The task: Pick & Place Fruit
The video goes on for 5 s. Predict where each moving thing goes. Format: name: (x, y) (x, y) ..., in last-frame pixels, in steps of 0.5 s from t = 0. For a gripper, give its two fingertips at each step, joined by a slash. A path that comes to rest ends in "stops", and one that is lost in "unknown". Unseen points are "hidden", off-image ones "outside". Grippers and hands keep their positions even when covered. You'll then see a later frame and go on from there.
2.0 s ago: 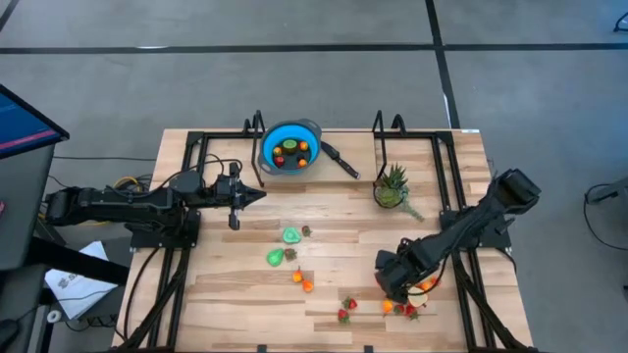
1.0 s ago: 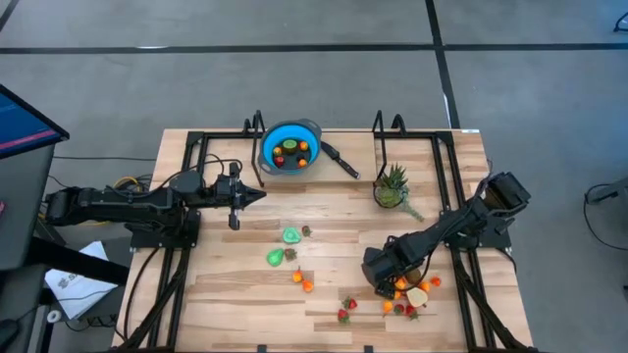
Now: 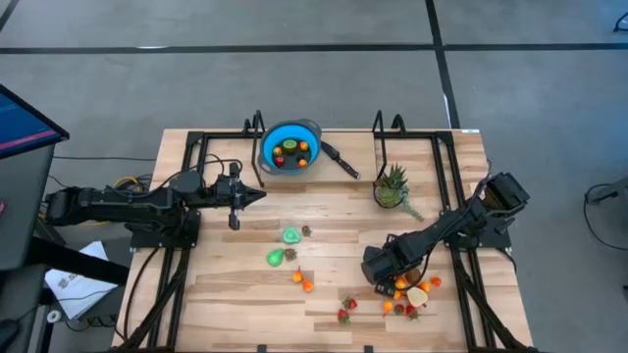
robot's right gripper: (382, 281)/(386, 265) (380, 281)/(381, 269) (364, 274)/(365, 264) (363, 269)/(364, 260) (361, 268)/(362, 260) (360, 261)/(363, 258) (373, 276)/(376, 274) (385, 282)/(394, 278) (381, 285)/(398, 275) (380, 281)/(396, 271) (380, 283)/(395, 271)

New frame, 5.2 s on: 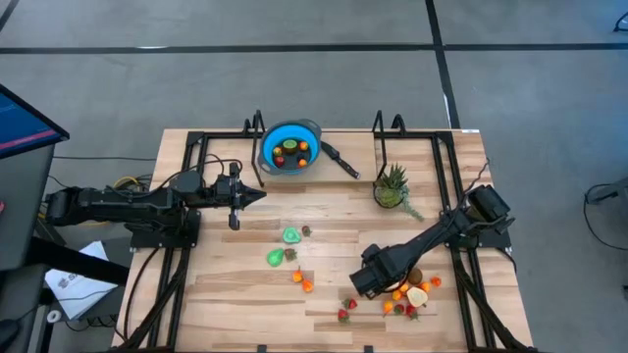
robot's right gripper: (380, 283)/(395, 271) (380, 284)/(394, 272) (378, 283)/(392, 271) (379, 285)/(394, 274) (379, 285)/(394, 274) (378, 284)/(391, 271) (367, 282)/(377, 266) (371, 280)/(375, 261) (385, 270)/(387, 250) (380, 269)/(388, 250) (378, 274)/(387, 255)

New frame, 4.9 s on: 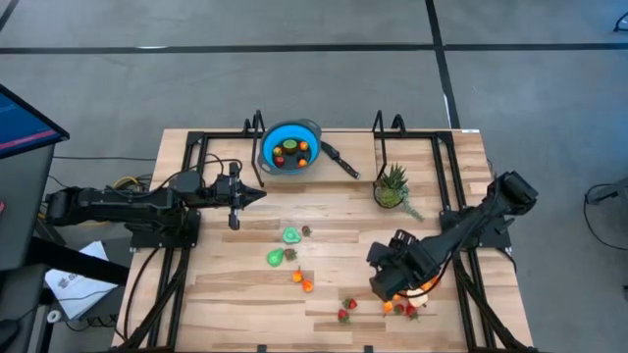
robot's right gripper: (378, 274)/(387, 255) (372, 271)/(390, 264) (374, 282)/(392, 276) (382, 278)/(399, 268) (378, 282)/(395, 274) (376, 284)/(393, 276) (376, 283)/(394, 276) (377, 283)/(393, 276) (377, 282)/(392, 276) (377, 281)/(391, 275) (364, 270)/(377, 261)

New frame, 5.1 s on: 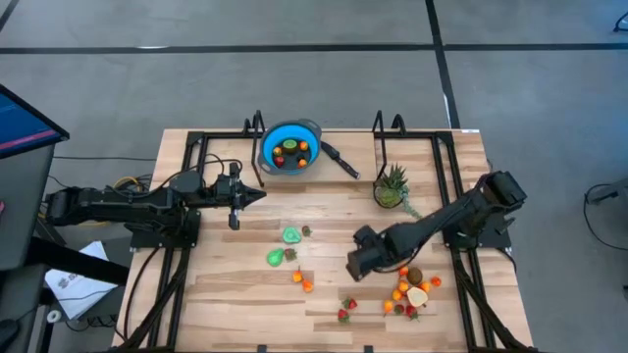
red apple half: hidden hidden (310, 154) (304, 141) hidden hidden (291, 155) stops
robot's right gripper: (359, 263)/(371, 254) (315, 209)/(325, 198) (301, 153)/(312, 143) (289, 143)/(300, 132) (287, 148)/(297, 136) (291, 153)/(300, 139) (299, 157)/(307, 140) (312, 175)/(313, 170) (319, 195)/(319, 194) (324, 195)/(324, 194) (339, 219)/(339, 219)

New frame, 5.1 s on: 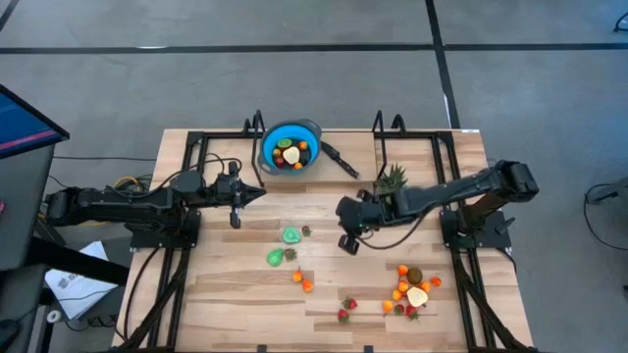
robot's left gripper: (267, 191)/(267, 192) (267, 191)/(267, 192) (267, 191)/(267, 192) (267, 192)/(267, 192) (267, 195)/(267, 195) (276, 210)/(276, 210) (281, 210)/(281, 210) (281, 207)/(281, 207) (280, 205)/(280, 205) (290, 210)/(290, 211) (299, 219)/(299, 219)
robot's right gripper: (339, 224)/(339, 224) (331, 223)/(331, 223) (331, 224)/(331, 224) (330, 223)/(330, 223) (338, 226)/(338, 226) (341, 224)/(341, 224) (343, 220)/(343, 220) (362, 209)/(362, 208) (378, 203)/(378, 203) stops

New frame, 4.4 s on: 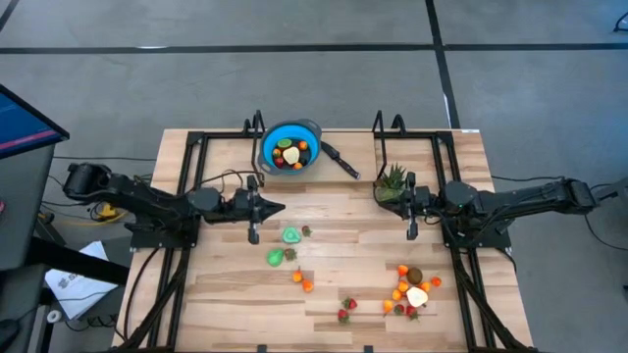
robot's left gripper: (286, 207)/(286, 207) (298, 219)/(298, 219) (299, 214)/(299, 220) (298, 203)/(300, 223) (302, 216)/(301, 234) (310, 224)/(309, 240) (316, 227)/(315, 242) (314, 228)/(313, 241) (314, 232)/(314, 236) (314, 234)/(314, 234) (317, 222)/(317, 222)

